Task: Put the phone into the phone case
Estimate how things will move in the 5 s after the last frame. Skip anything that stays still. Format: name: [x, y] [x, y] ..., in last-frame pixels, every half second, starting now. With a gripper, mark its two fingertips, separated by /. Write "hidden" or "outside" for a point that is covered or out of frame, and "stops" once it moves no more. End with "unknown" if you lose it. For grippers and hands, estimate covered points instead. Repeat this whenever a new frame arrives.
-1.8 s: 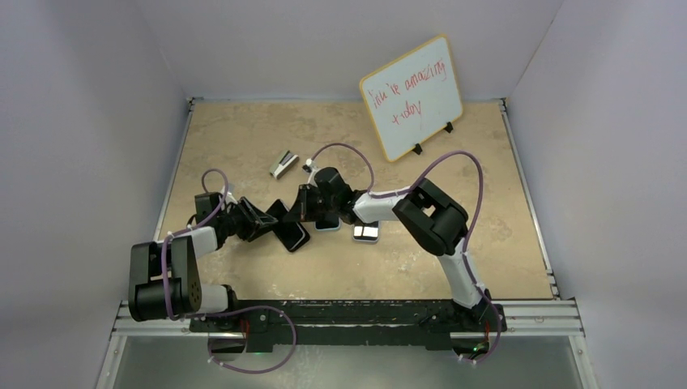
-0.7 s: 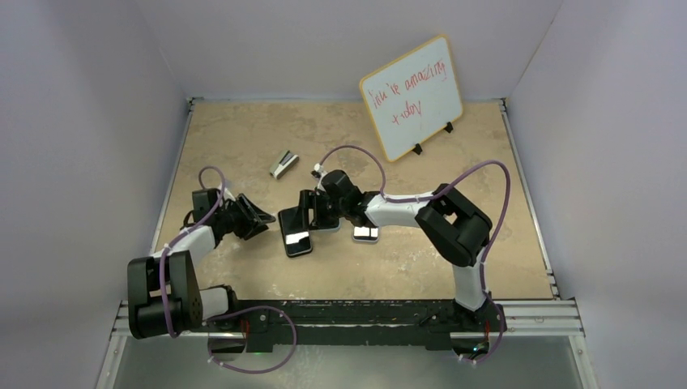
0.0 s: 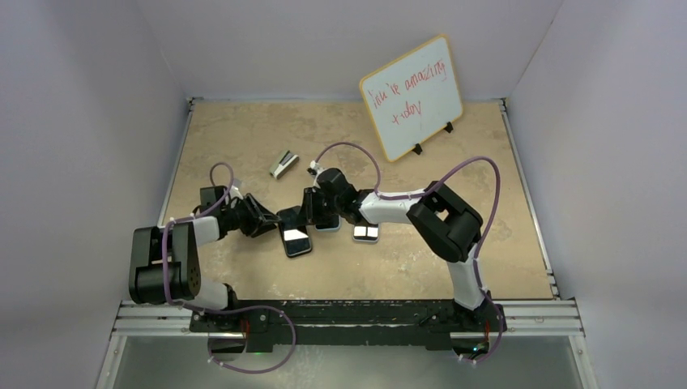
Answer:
robot's right gripper: [297, 222]/[300, 222] [301, 218]/[307, 218] [304, 220]/[304, 220] [301, 218]/[302, 218] [294, 217]/[297, 217] [287, 221]/[307, 220] [286, 221]/[306, 221] [281, 223]/[300, 222] [278, 222]/[296, 223] stops

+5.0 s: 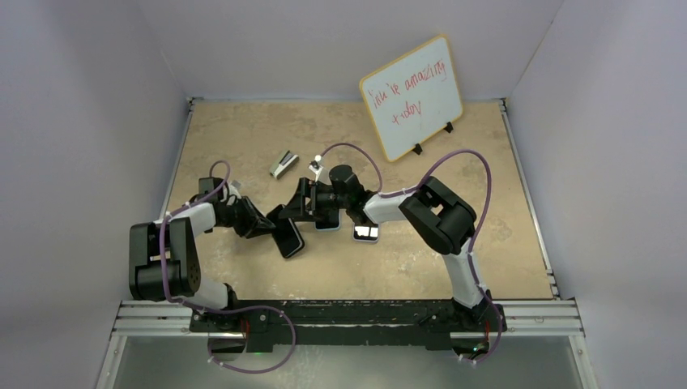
black phone in black case: [286, 231] [282, 232] [275, 233] [275, 232] [280, 233] [285, 233] [301, 219] [312, 202] [314, 201] [319, 198] [321, 197]
robot's left gripper: [271, 230]/[274, 226] [269, 229]/[273, 226] [268, 227]/[272, 224] [269, 227]/[273, 223] [272, 228]/[275, 224] [274, 229]/[278, 226] [271, 213]/[283, 202] [298, 196]/[302, 191] [313, 196]/[313, 195] [320, 192]/[320, 191] [322, 189]/[321, 189]
robot's right gripper: [279, 216]/[291, 220] [277, 216]/[287, 219] [268, 227]/[276, 228] [274, 231]/[284, 232] [279, 228]/[284, 229] [284, 228]/[289, 229] [304, 219]/[305, 219] [317, 200]/[317, 200] [319, 200]/[321, 200] [327, 209]/[329, 206] [328, 221]/[329, 219]

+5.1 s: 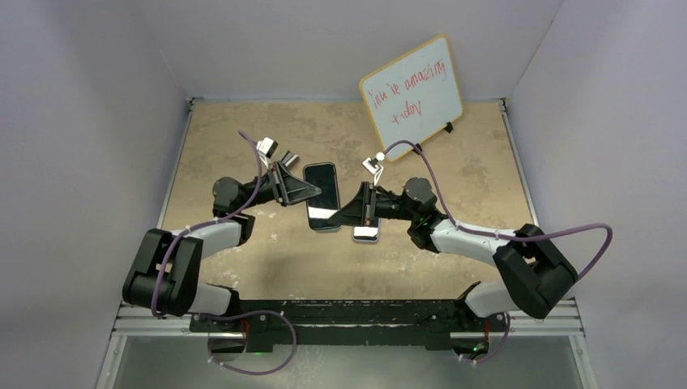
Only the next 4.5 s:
black phone in black case: [322, 197] [324, 197] [323, 204] [322, 212] [319, 216] [293, 202] [290, 217] [286, 221] stops
robot's left gripper: [322, 190]/[322, 189] [324, 190]/[324, 190] [321, 205]/[321, 205] [323, 212]/[323, 213] [323, 212]/[324, 212] [290, 197]/[292, 195] [283, 216]/[289, 212] [260, 212]/[281, 200] [277, 178]/[300, 178] [268, 174]/[292, 177]
robot's right gripper: [328, 219]/[329, 219] [332, 217]/[336, 218] [332, 198]/[341, 194] [332, 193]/[333, 193] [334, 195]/[336, 194] [339, 198]/[353, 197] [341, 203]/[357, 203] [349, 206]/[368, 208] [379, 195]/[404, 203] [400, 179]/[426, 188]

